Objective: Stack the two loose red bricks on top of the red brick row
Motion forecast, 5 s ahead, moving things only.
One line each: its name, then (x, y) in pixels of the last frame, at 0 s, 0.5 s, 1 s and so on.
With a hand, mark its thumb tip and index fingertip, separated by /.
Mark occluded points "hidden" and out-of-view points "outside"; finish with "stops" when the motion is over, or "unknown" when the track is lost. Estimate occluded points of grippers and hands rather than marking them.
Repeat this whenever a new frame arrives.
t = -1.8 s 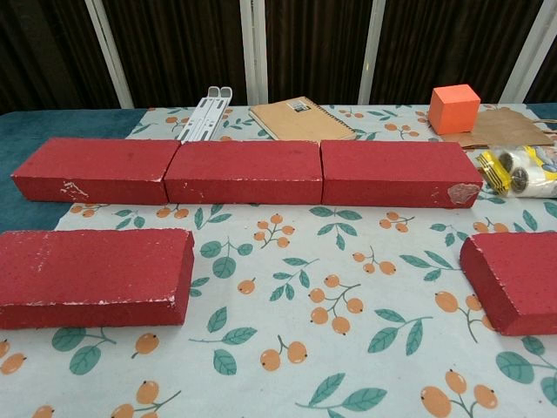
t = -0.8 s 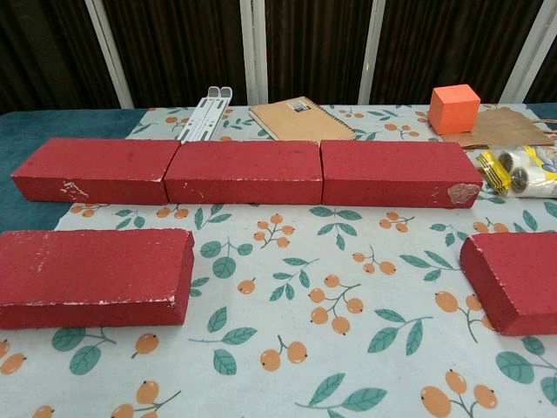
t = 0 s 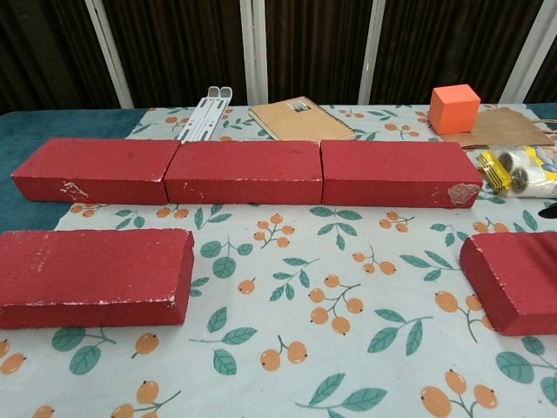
red brick: (520, 280) (520, 280) (520, 280) (517, 275) (518, 275) (519, 197) (487, 98) (414, 84) (367, 101) (351, 122) (347, 135)
right robot hand: (555, 296)/(538, 214) (555, 306)/(526, 218) (555, 314)/(512, 222) (555, 315)/(490, 224) (555, 314)/(491, 222) (555, 232)/(500, 147) (499, 122)/(439, 50) (400, 101)/(350, 45) (343, 117)/(302, 64) (327, 139)/(288, 87) (324, 153)/(287, 105)

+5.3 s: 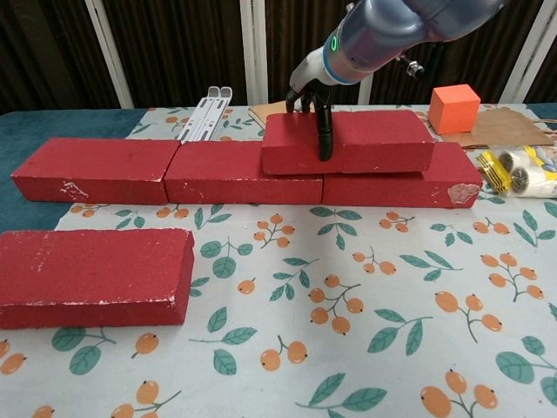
right robot hand: (325, 159)/(290, 113) (326, 161)/(292, 116) (326, 160)/(292, 114) (326, 160)/(292, 114) (326, 163)/(291, 116) (324, 162)/(289, 114) (324, 160)/(289, 111) (344, 143)/(305, 88) (370, 120)/(330, 56) outside outside

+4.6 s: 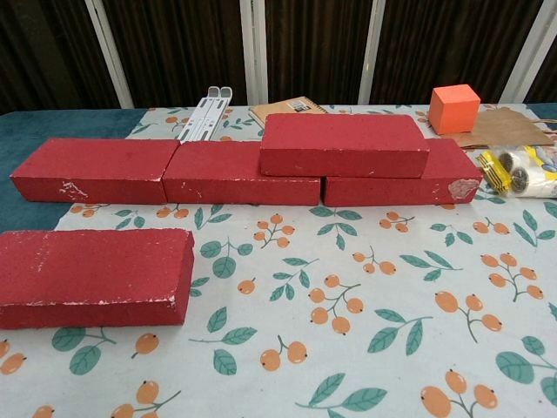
red brick: (91, 278) (91, 278) (92, 277) (96, 271) (97, 266) (99, 239) (122, 149) (144, 134) (165, 138) (177, 140) (183, 141)
left robot hand: outside outside (11, 284)/(60, 192) (58, 304)/(117, 211) (77, 301)/(132, 212) (84, 270)/(131, 190) (111, 170)/(168, 105) (134, 151)/(187, 97) (156, 152)/(200, 107) (168, 156)/(211, 110) (175, 158)/(217, 111)

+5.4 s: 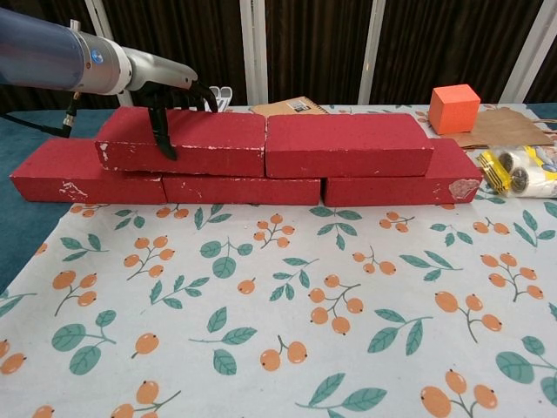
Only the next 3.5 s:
left robot hand: (175, 159)/(216, 111) (179, 159)/(219, 112) (179, 161)/(219, 113) (181, 163)/(221, 112) (179, 164)/(221, 111) (177, 161)/(220, 108) (177, 154)/(220, 100) outside

